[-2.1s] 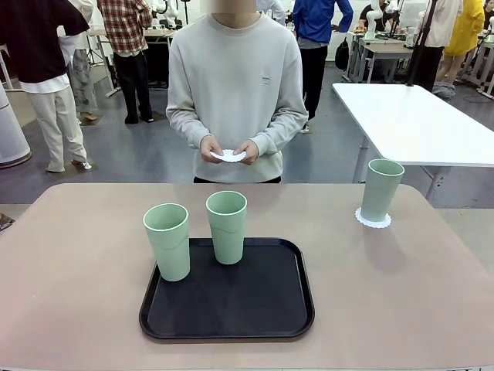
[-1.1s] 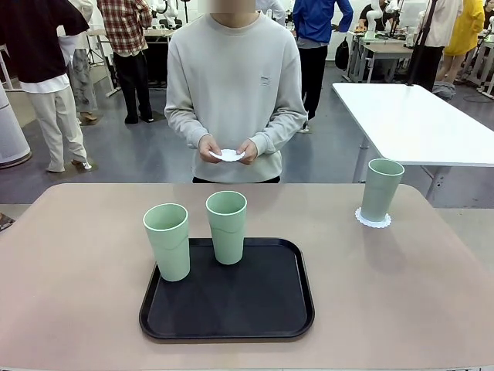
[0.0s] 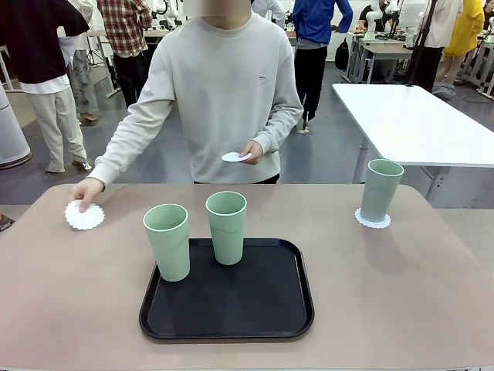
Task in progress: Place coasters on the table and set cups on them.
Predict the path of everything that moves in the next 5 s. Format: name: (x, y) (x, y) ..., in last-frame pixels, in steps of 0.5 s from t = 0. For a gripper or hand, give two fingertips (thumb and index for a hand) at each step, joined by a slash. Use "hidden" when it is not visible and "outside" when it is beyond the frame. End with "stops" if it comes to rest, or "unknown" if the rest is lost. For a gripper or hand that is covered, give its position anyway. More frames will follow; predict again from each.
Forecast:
white scalloped coaster: (237, 157) (231, 158) (222, 158) (219, 157) (223, 156) (227, 156) (229, 156) (231, 156) stops
hand on the left: (82, 210)/(73, 206) (108, 196)/(97, 195) (176, 171)/(170, 175) (217, 157)/(215, 164) (219, 155)/(218, 162) (222, 154)/(222, 161) (224, 153)/(224, 160) (226, 153)/(226, 161) stops
hand on the right: (240, 155)/(242, 161) (235, 156)/(237, 162) (225, 157)/(228, 162) (223, 156)/(226, 162) (227, 155)/(230, 161) (231, 154)/(235, 160) (234, 154)/(237, 160) (235, 153)/(239, 160) stops
robot's left gripper: outside outside outside outside outside (46, 187)/(53, 160) (45, 190)/(52, 162) (64, 198)/(77, 173) (75, 210)/(94, 185) (86, 236)/(106, 212) (94, 240)/(113, 215)

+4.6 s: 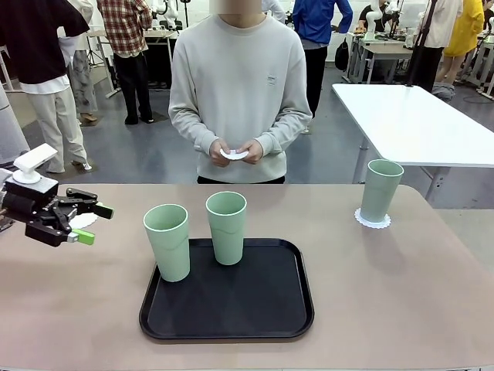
light green cup: (168, 241) (168, 241) (168, 241) (168, 241) (168, 241) (168, 241) (168, 241) (172, 243) (168, 232) (159, 214) (150, 190)
robot's left gripper: (92, 239)/(111, 215) (94, 240)/(112, 215) (111, 246)/(126, 219) (131, 254)/(146, 227) (140, 257)/(156, 230) (152, 256)/(166, 231) (157, 259)/(172, 233) (168, 264)/(183, 238) (186, 254)/(186, 254) (172, 259)/(186, 237) (146, 199)/(161, 176)

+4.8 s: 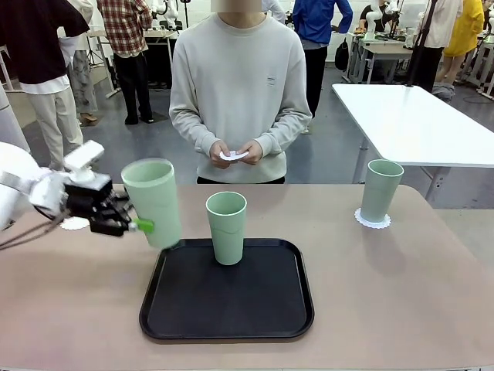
light green cup: (154, 202) (145, 172) (137, 142) (102, 126) (64, 108) (15, 86) (16, 88) (21, 97) (35, 130) (48, 161) (60, 176)
robot's left gripper: (157, 232)/(171, 209) (141, 166)/(154, 145) (142, 170)/(155, 148) (139, 166)/(152, 146) (68, 124)/(73, 114) (25, 100)/(23, 92) (25, 101)/(23, 92) (30, 108)/(27, 100) (46, 141)/(43, 130) (58, 177)/(55, 163) (71, 189)/(68, 175)

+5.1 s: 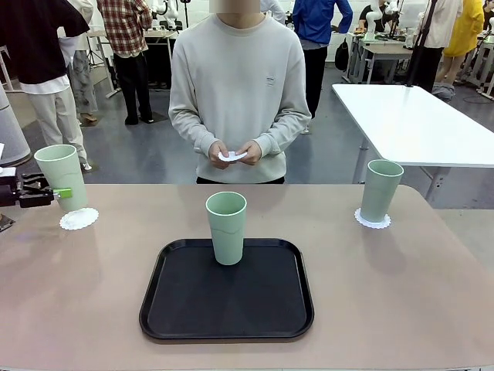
light green cup: (63, 178) (66, 189) (66, 191) (66, 191) (66, 191) (66, 190) (67, 190) stops
robot's left gripper: (72, 191)/(70, 178) (74, 202)/(73, 189) (74, 204)/(75, 191) (74, 204)/(75, 191) (74, 204)/(75, 191) (76, 203)/(76, 190) (74, 202)/(74, 189) (74, 204)/(75, 191) (75, 206)/(76, 193) (75, 210)/(77, 195) (74, 213)/(77, 197)

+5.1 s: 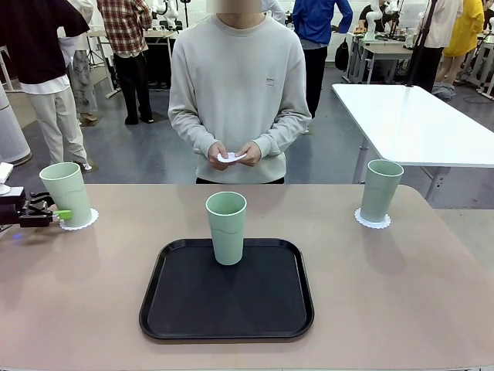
robot's left gripper: (73, 213)/(76, 197) (65, 216)/(69, 200) (54, 219)/(58, 203) (29, 223)/(35, 206) (5, 183)/(3, 168) (19, 177)/(13, 160) (14, 190)/outside (10, 195)/outside (10, 194)/outside (11, 205)/outside (10, 211)/outside

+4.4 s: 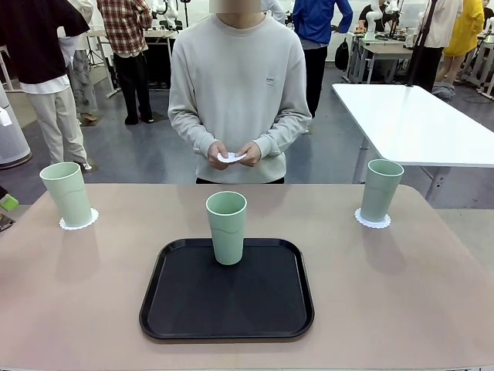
white scalloped coaster: (232, 158) (232, 157) (232, 157) (232, 157) (232, 157) (232, 157) (233, 158) (233, 158) (220, 183) (231, 214) (231, 214)
hand on the left: (226, 157)/(227, 164) (226, 157)/(227, 164) (226, 157)/(227, 163) (226, 157)/(227, 163) (226, 157)/(227, 163) (226, 157)/(227, 164) (227, 158)/(227, 164) (224, 157)/(226, 163) (208, 179)/(210, 187) (219, 205)/(210, 213) (236, 164)/(239, 175)
hand on the right: (235, 155)/(239, 162) (236, 155)/(239, 161) (236, 155)/(239, 161) (236, 155)/(239, 161) (236, 155)/(239, 161) (236, 155)/(239, 161) (237, 156)/(239, 162) (236, 156)/(236, 162) (228, 147)/(221, 158) (227, 145)/(220, 157) (224, 155)/(225, 165)
robot's left gripper: (12, 204)/outside (10, 212)/outside (3, 211)/outside outside outside outside outside outside stops

